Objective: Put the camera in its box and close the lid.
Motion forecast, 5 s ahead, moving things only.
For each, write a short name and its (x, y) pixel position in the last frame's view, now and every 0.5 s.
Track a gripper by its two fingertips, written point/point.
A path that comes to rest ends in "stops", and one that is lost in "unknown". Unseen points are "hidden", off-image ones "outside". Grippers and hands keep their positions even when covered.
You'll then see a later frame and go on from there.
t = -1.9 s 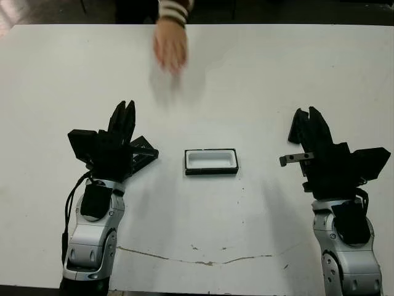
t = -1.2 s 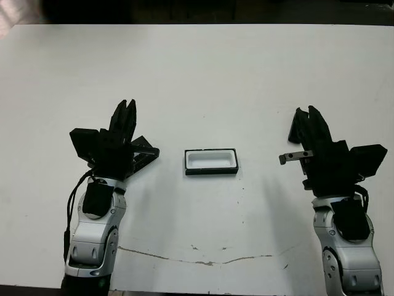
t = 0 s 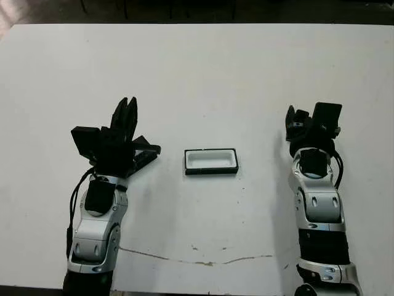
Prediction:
slim black camera: (299, 127) (299, 127) (299, 127) (299, 127) (299, 127) (300, 127) (302, 114) (302, 93) (278, 97) (250, 124) (231, 137)
right gripper: (291, 105)/(323, 109) (281, 109)/(338, 118) (274, 114)/(328, 126) (274, 119)/(323, 132) (285, 125)/(312, 133) (294, 127)/(309, 130) (295, 115)/(315, 116) (295, 97)/(322, 94) (274, 105)/(296, 91) (252, 131)/(261, 113) (235, 141)/(239, 124)

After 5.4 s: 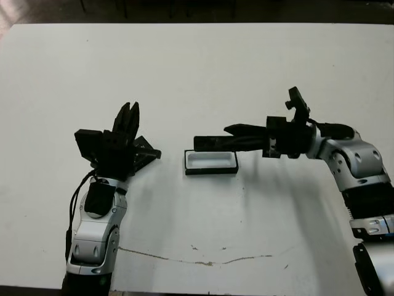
slim black camera: (217, 144) (211, 151) (213, 153) (214, 156) (211, 159) stops
left gripper: (129, 102)/(137, 102) (130, 103)/(138, 103) (129, 104)/(138, 104) (129, 104)/(137, 104) (129, 105)/(138, 105) (129, 106)/(138, 106) (129, 107)/(137, 107) (130, 106)/(139, 106) (118, 104)/(127, 104) (98, 101)/(111, 107) (97, 109)/(114, 129)
right gripper: (222, 146)/(223, 129) (214, 152)/(215, 135) (216, 154)/(217, 138) (218, 158)/(217, 141) (215, 162)/(213, 146) (212, 156)/(213, 136) (211, 139)/(217, 110) (227, 98)/(266, 54) (240, 118)/(268, 96) (285, 122)/(303, 112) (314, 124)/(326, 121)

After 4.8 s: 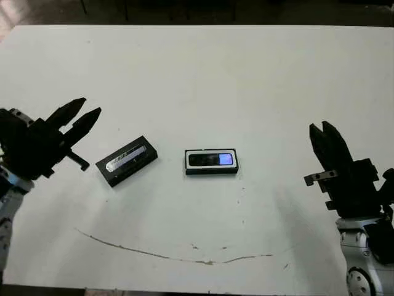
black box lid: (126, 162) (126, 162) (126, 162) (126, 162) (127, 155) (127, 144) (156, 143) (184, 142) (193, 146) (194, 153) (198, 158)
left gripper: (86, 99)/(101, 109) (114, 125)/(133, 160) (111, 139)/(130, 179) (108, 149)/(127, 184) (106, 147)/(126, 175) (106, 141)/(126, 163) (137, 135)/(151, 161) (168, 129)/(175, 158) (177, 131)/(183, 161) (178, 139)/(183, 169) (181, 147)/(187, 178)

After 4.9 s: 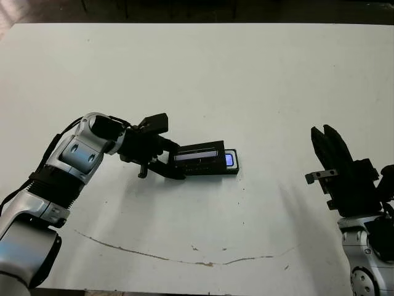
black box lid: (197, 158) (201, 158) (214, 158) (218, 158) (220, 162) (218, 162) (213, 161) stops
left gripper: (180, 147)/(186, 178) (183, 147)/(191, 178) (194, 147)/(203, 178) (198, 147)/(206, 178) (201, 148)/(206, 179) (204, 149)/(207, 179) (203, 147)/(202, 193) (157, 118)/(164, 164) (140, 70)/(167, 114) (203, 115)/(218, 123) (208, 147)/(215, 152)
right gripper: (313, 127)/(325, 125) (313, 128)/(326, 125) (315, 129)/(326, 126) (315, 130)/(327, 128) (312, 133)/(324, 130) (312, 131)/(324, 129) (311, 131)/(322, 129) stops

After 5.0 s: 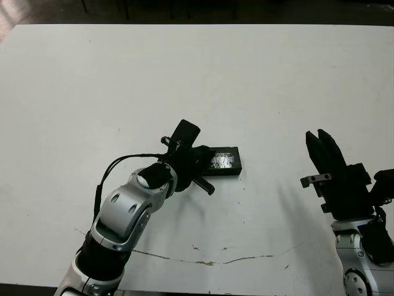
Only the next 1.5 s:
left gripper: (208, 147)/(215, 152) (211, 152)/(218, 156) (184, 119)/(192, 121) (118, 75)/(128, 76)
right gripper: (308, 131)/(319, 129) (307, 131)/(319, 129) (308, 126)/(320, 124) (310, 111)/(323, 110)

